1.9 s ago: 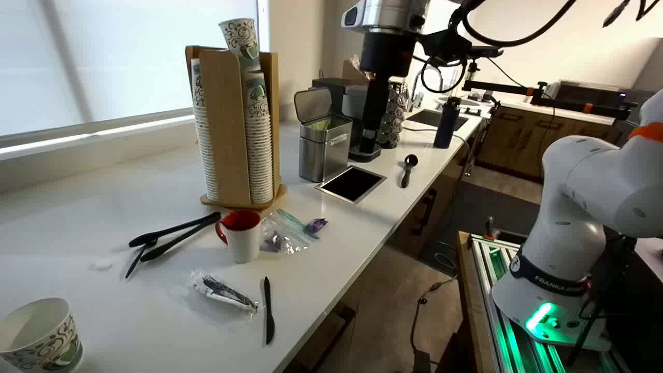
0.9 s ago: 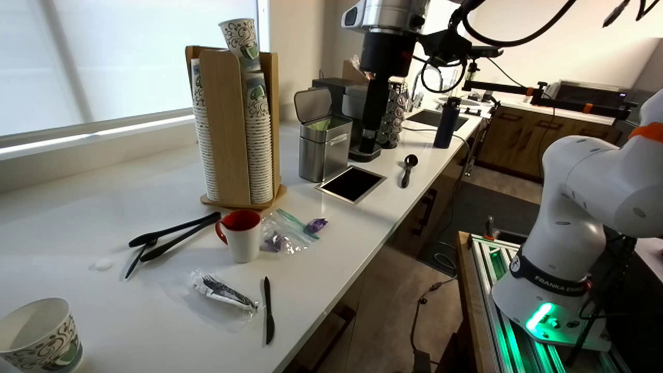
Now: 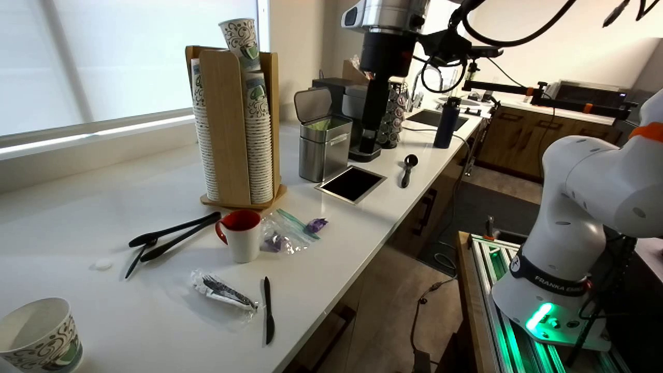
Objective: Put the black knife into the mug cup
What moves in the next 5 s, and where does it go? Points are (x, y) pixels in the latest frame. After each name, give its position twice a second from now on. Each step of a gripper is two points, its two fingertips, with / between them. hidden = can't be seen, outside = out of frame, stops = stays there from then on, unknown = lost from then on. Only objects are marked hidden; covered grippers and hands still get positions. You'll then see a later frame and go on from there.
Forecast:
gripper: (369, 141)/(366, 153) (348, 163)/(326, 179) (349, 186)/(324, 203) (351, 194)/(322, 211) (357, 238)/(326, 255) (339, 243)/(306, 255) (319, 261)/(283, 265) (319, 269)/(284, 273) (303, 275)/(267, 277) (291, 283)/(254, 284) (288, 279)/(250, 281)

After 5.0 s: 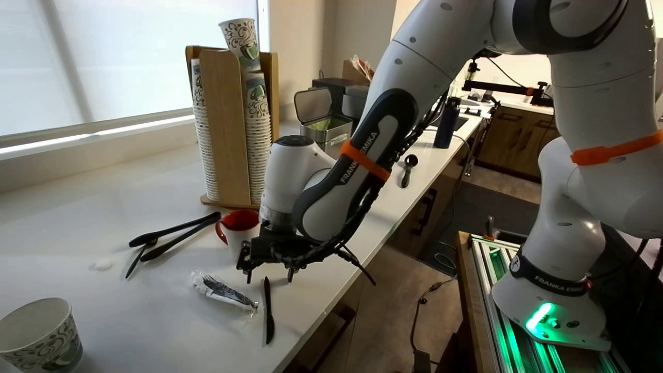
black plastic knife: (268, 311) (268, 311) (268, 311) (267, 311) (253, 311) (217, 292) (190, 256) (193, 214) (215, 187) (239, 189) (249, 198)
plastic-wrapped cutlery packet: (225, 293) (225, 293) (225, 293) (225, 293) (220, 296) (206, 302) (197, 306) stops
gripper: (288, 279)/(250, 281) (287, 278)/(249, 281) (283, 285)/(245, 290) (270, 286)/(245, 289) (260, 284)/(254, 285) (226, 264)/(220, 264) (192, 228)/(184, 226) (196, 180)/(189, 178) (212, 151)/(206, 151) (235, 158)/(230, 159) (246, 165)/(241, 166)

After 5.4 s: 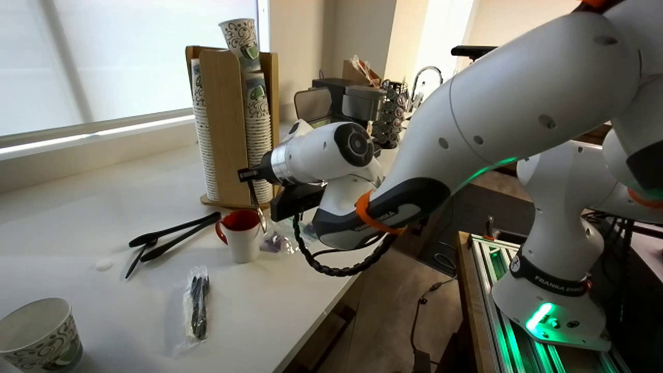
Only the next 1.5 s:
black plastic knife: (257, 205) (240, 196) (231, 194) (232, 223)
gripper: (249, 178)/(244, 179) (237, 170)/(231, 170) (228, 166)/(222, 167) (237, 168)/(214, 170)

